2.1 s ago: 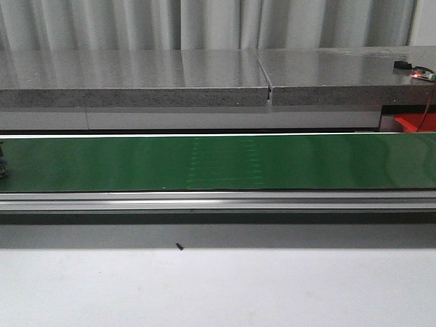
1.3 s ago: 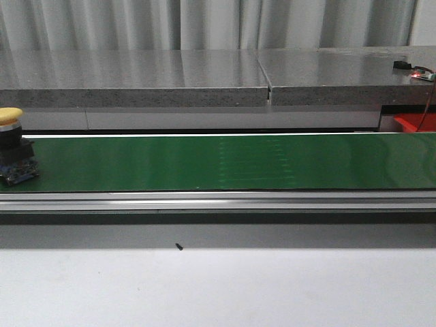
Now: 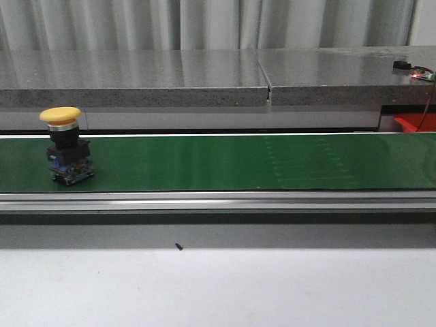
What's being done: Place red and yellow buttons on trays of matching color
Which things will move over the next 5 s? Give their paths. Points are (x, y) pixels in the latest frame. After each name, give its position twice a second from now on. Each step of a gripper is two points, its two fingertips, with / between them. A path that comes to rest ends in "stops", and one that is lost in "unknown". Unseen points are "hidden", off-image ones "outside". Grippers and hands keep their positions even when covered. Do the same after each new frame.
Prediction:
yellow push button: (67, 146) (88, 146) (109, 145) (127, 145) (148, 145) (170, 144) (193, 144) (215, 144) (239, 144) (260, 144) (281, 144)
red push button: hidden hidden hidden hidden hidden hidden hidden (15, 138) (34, 138) (53, 137) (71, 137)
robot's right gripper: outside outside outside outside outside outside outside outside outside outside (325, 66)/(377, 65)

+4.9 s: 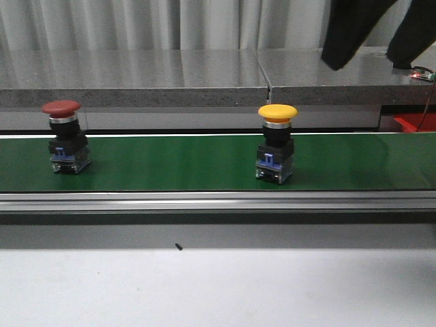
yellow push button: (276, 144) (299, 144) (318, 143) (407, 110) hidden hidden hidden hidden hidden hidden hidden
red push button: (67, 137) (88, 137) (107, 136) (128, 136) (150, 136) (171, 136) (193, 136) (214, 135) (233, 135) (253, 135) (275, 135)
robot's right gripper: (344, 57)/(395, 57) (297, 105)/(345, 101) (308, 126)/(334, 123) (396, 92)/(425, 90) outside outside outside outside outside outside outside

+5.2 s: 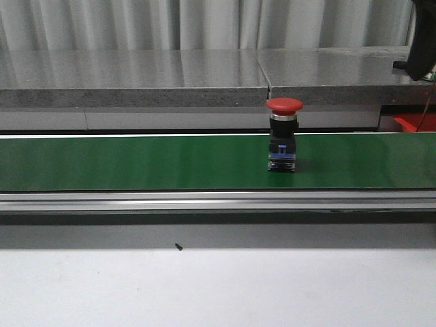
red push button: (283, 135) (305, 135) (325, 134) (340, 126) hidden hidden hidden hidden hidden hidden hidden
robot's right gripper: (424, 70)/outside (361, 103)/(404, 103) (319, 120)/(357, 116) (320, 121)/(343, 119) (413, 53)/outside outside outside outside outside outside outside

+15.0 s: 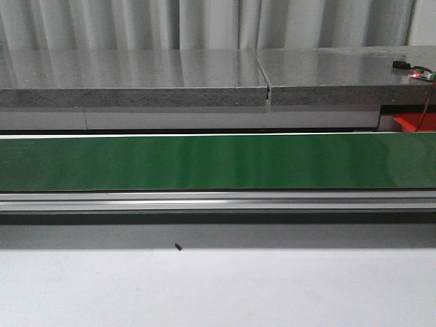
red push button with yellow tab: hidden hidden hidden (18, 140) (36, 140) (54, 140) (72, 140) (92, 139) (112, 139) (132, 139) (145, 139)

